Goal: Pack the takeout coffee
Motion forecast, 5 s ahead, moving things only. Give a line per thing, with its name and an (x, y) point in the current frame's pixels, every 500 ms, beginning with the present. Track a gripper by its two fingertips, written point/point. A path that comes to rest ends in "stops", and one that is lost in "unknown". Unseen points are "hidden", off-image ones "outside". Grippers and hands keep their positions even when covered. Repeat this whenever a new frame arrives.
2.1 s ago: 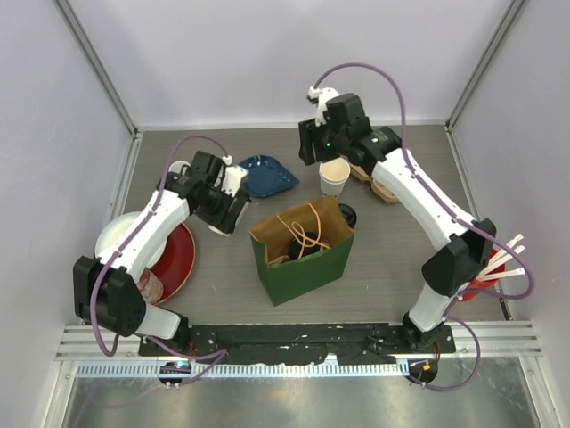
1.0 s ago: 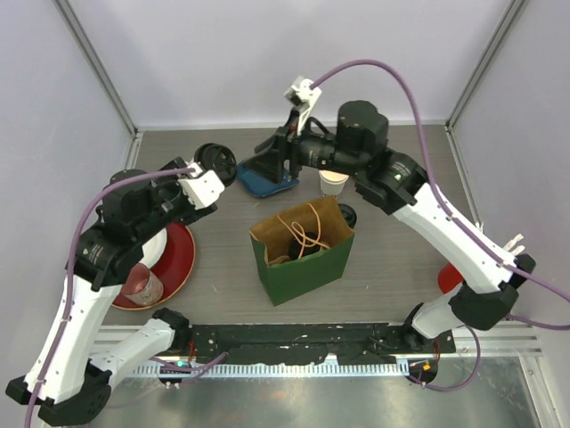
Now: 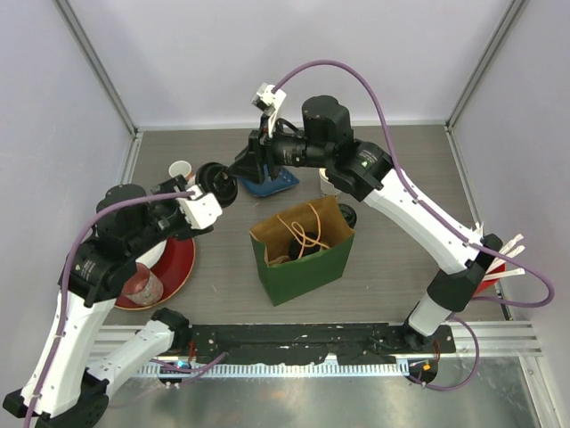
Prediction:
white coffee cup with black lid: (211, 185) (212, 183) (212, 182) (214, 180) (225, 170) (258, 159) (310, 164) (307, 199) (298, 197) (295, 211) (295, 226)
robot's left gripper: (190, 183)/(205, 209) (190, 182)/(205, 207) (189, 180)/(204, 206) (187, 175)/(207, 208) (188, 179)/(208, 215) (199, 191)/(216, 228) (250, 201)/(263, 220) (258, 218)/(268, 231) (264, 225)/(265, 226) stops
robot's right gripper: (227, 171)/(235, 159) (224, 172)/(227, 167) (225, 169)/(227, 167) (229, 167)/(231, 165) (238, 161)/(240, 160) (279, 141)/(281, 140) (339, 153)/(341, 152) (330, 186)/(332, 184) (320, 180)/(323, 178) (308, 199)/(310, 197) (308, 209)/(310, 208)

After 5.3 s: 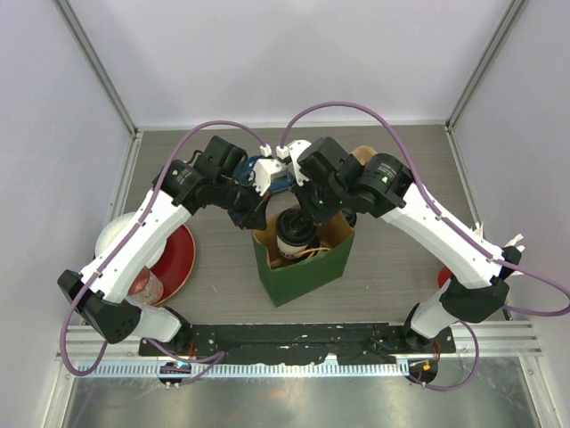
white coffee cup with black lid: (295, 235) (285, 235) (286, 238) (291, 243) (293, 246) (287, 243) (282, 243) (285, 247) (289, 253) (285, 256) (280, 255)
robot's left gripper: (266, 226)/(266, 227) (265, 230)/(265, 230) (265, 232)/(265, 232) (267, 223)/(267, 224) (267, 225)/(267, 225) (268, 223)/(268, 223) (265, 224)/(265, 224) (265, 224)/(265, 224) (267, 213)/(267, 213) stops
robot's right gripper: (305, 216)/(307, 214) (294, 218)/(296, 216) (297, 222)/(299, 220) (312, 237)/(314, 235) (301, 232)/(303, 230) (296, 229)/(298, 227) (293, 231)/(295, 230) (293, 233)/(295, 231) (298, 248)/(300, 246) (296, 249)/(298, 247) (289, 246)/(291, 244)

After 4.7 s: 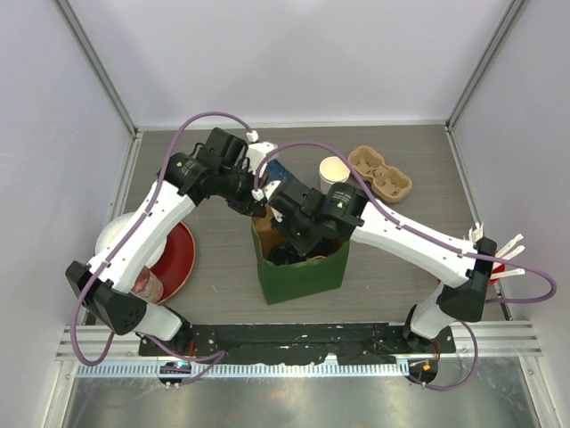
robot's left gripper: (266, 214)/(266, 214) (262, 212)/(262, 212) (261, 212)/(261, 212) (262, 212)/(262, 212) (261, 211)/(261, 211) (264, 211)/(264, 211) (269, 214)/(269, 214) (272, 219)/(272, 219) (274, 222)/(274, 223) stops
robot's right gripper: (295, 248)/(297, 246) (287, 246)/(289, 244) (286, 245)/(288, 243) (286, 248)/(288, 247) (288, 251)/(289, 249) (286, 254)/(295, 244) (285, 256)/(303, 237) (284, 250)/(304, 229) (279, 242)/(300, 223) (277, 246)/(298, 226) (271, 254)/(287, 232)

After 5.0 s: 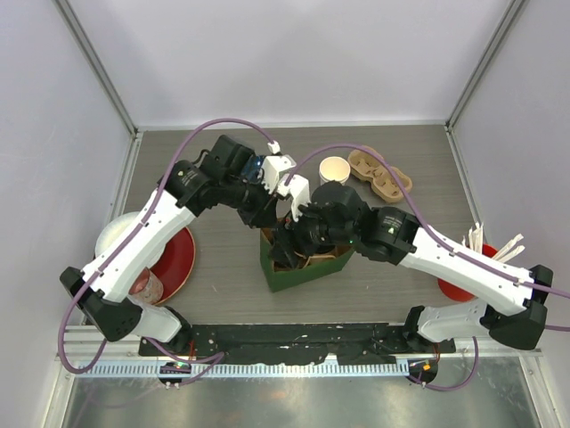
robot's left gripper: (277, 225)/(278, 225) (277, 228)/(277, 229) (277, 229)/(277, 229) (276, 228)/(276, 229) (270, 206)/(282, 223) (266, 176)/(291, 199) (238, 181)/(263, 210) (237, 186)/(262, 213) (230, 187)/(255, 215) (231, 188)/(256, 216) (240, 193)/(263, 223)
robot's right gripper: (270, 254)/(287, 232) (270, 240)/(289, 217) (272, 234)/(292, 211) (277, 215)/(303, 194) (285, 198)/(316, 179) (350, 163)/(382, 165) (451, 185)/(487, 203) (484, 204)/(504, 219) (472, 218)/(486, 228) (479, 217)/(505, 235) (516, 217)/(529, 234)

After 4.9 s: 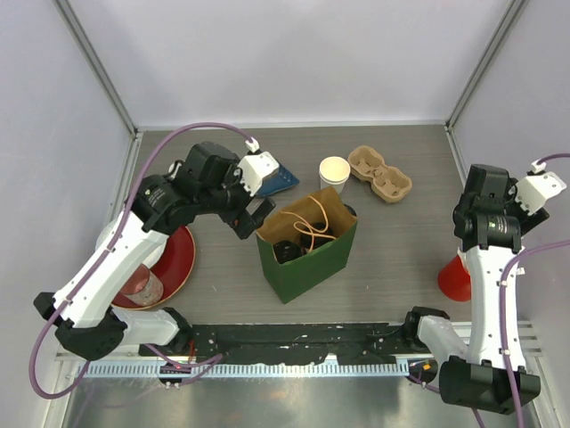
white wrapped straw: (497, 264) hidden hidden hidden hidden hidden (515, 196) (480, 155) (421, 120) (380, 135) (360, 170)
robot's left gripper: (239, 193)/(262, 223) (239, 193)/(262, 221) (240, 194)/(262, 222) (241, 196)/(263, 224) (242, 197)/(263, 226) (242, 197)/(262, 226) (240, 195)/(261, 224) (234, 192)/(256, 219) (249, 200)/(267, 225) (252, 204)/(268, 227) (257, 211)/(269, 228)
robot's right gripper: (510, 215)/(525, 232) (521, 224)/(532, 239) (518, 224)/(527, 239) (514, 226)/(524, 240) (517, 234)/(517, 234) (527, 216)/(527, 216) (559, 183)/(559, 183) (540, 104)/(541, 105) (473, 76)/(473, 76) (397, 79)/(397, 79) (352, 115)/(353, 115)

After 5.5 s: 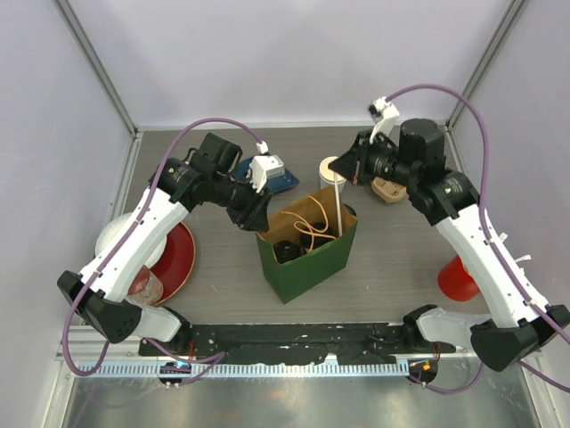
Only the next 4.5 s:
white wrapped straw: (338, 207) (337, 221) stops
robot's right gripper: (331, 165)/(331, 165) (329, 186)/(330, 186) (348, 164)/(375, 159) (499, 192)/(522, 210) (509, 238)/(519, 256) (501, 233)/(509, 247) (503, 231)/(513, 247) (509, 237)/(511, 240) (521, 230)/(521, 230) (567, 185)/(568, 185)

